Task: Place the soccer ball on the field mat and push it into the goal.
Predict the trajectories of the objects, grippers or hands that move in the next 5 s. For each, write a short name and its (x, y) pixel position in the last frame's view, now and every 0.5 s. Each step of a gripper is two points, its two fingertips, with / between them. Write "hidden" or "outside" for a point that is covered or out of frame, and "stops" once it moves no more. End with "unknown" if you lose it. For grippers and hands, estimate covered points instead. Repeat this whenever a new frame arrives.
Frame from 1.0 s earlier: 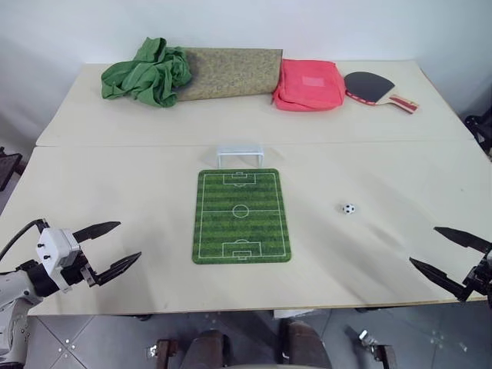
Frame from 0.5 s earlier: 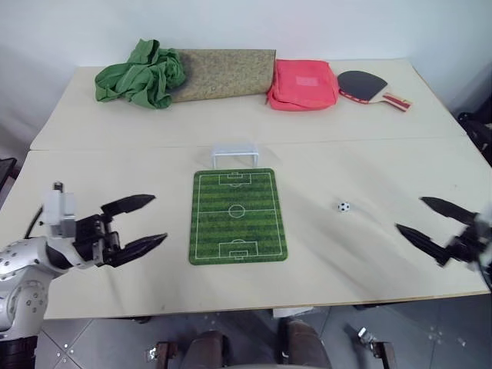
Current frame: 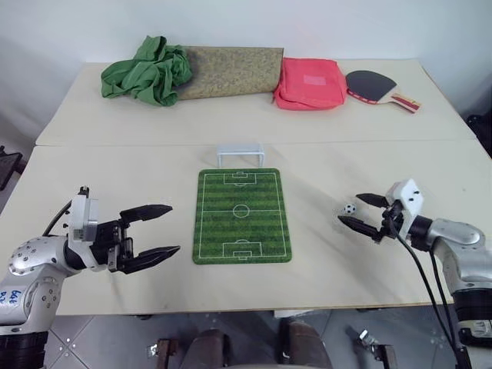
small soccer ball: (350, 209) (349, 208) (264, 227) (240, 249) (237, 247) (234, 250) (234, 247) (237, 248) (232, 247) (233, 245) (230, 238)
green soccer field mat: (241, 216) (241, 216) (238, 217) (237, 217) (237, 217) (235, 217) (236, 217) (239, 218) (235, 217) (235, 215) (232, 208)
white miniature goal: (241, 155) (240, 155) (235, 156) (234, 156) (234, 156) (232, 155) (233, 156) (237, 156) (232, 155) (232, 154) (229, 149)
left gripper: (173, 208)/(181, 247) (174, 208)/(181, 248) (174, 229)/(178, 273) (173, 244)/(176, 288) (175, 243)/(178, 287) (170, 239)/(175, 282) (168, 241)/(173, 283) stops
right gripper: (355, 195)/(337, 217) (341, 201)/(336, 208) (254, 222)/(254, 235) (229, 245)/(233, 258) (228, 242)/(230, 255) (223, 238)/(224, 258) (223, 238)/(225, 261) (256, 217)/(262, 245) (246, 262)/(251, 307) (228, 274)/(229, 281) (218, 256)/(219, 259)

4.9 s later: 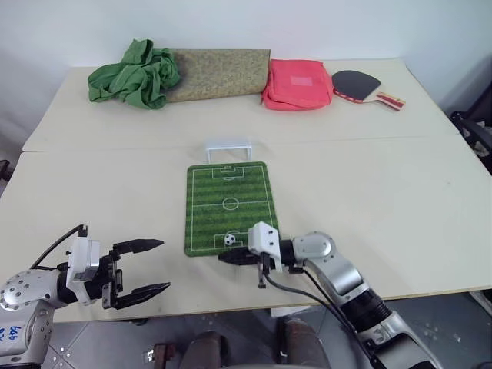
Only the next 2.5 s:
small soccer ball: (230, 240) (232, 229) (232, 228) (226, 201) (218, 164) (215, 145)
left gripper: (165, 242)/(171, 284) (165, 243)/(171, 284) (160, 234)/(171, 272) (159, 232)/(172, 267) (151, 221)/(167, 254) (132, 204)/(155, 231)
right gripper: (218, 256)/(218, 258) (221, 258)/(221, 260) (223, 246)/(224, 248) (225, 217)/(225, 220) (263, 204)/(263, 207) (321, 202)/(318, 211)

